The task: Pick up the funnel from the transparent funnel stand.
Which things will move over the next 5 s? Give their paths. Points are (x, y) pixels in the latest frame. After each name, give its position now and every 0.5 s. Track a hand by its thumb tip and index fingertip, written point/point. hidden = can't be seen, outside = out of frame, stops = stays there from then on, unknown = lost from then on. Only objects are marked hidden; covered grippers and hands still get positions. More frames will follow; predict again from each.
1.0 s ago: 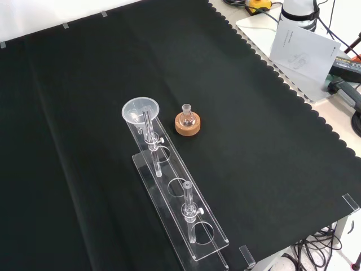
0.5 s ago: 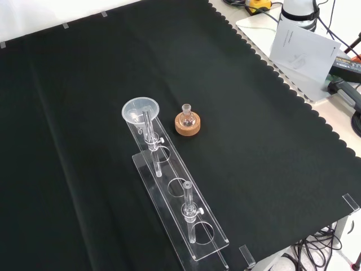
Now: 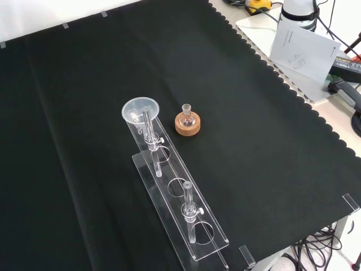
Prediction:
white five-fingered robot hand: outside outside (169, 14)/(124, 1) (164, 38)/(113, 26) (169, 63)/(114, 56) (177, 87)/(119, 85) (180, 102)/(121, 104) (180, 110)/(120, 116) (176, 112)/(118, 121) (178, 117)/(118, 127) (175, 116)/(116, 125)

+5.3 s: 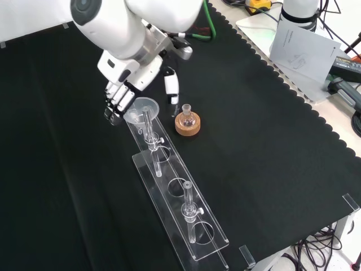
translucent plastic funnel: (141, 113) (141, 113) (141, 113) (141, 113) (142, 112) (142, 112) (143, 112) (144, 112) (148, 100) (153, 80) (158, 59)
white five-fingered robot hand: (173, 115)/(115, 124) (179, 119)/(120, 128) (177, 117)/(118, 125) (174, 115)/(116, 122) (173, 115)/(113, 121) (172, 115)/(111, 119) (171, 116)/(113, 120) (169, 119)/(118, 122) (171, 109)/(122, 107) (176, 91)/(125, 81) (182, 73)/(129, 55)

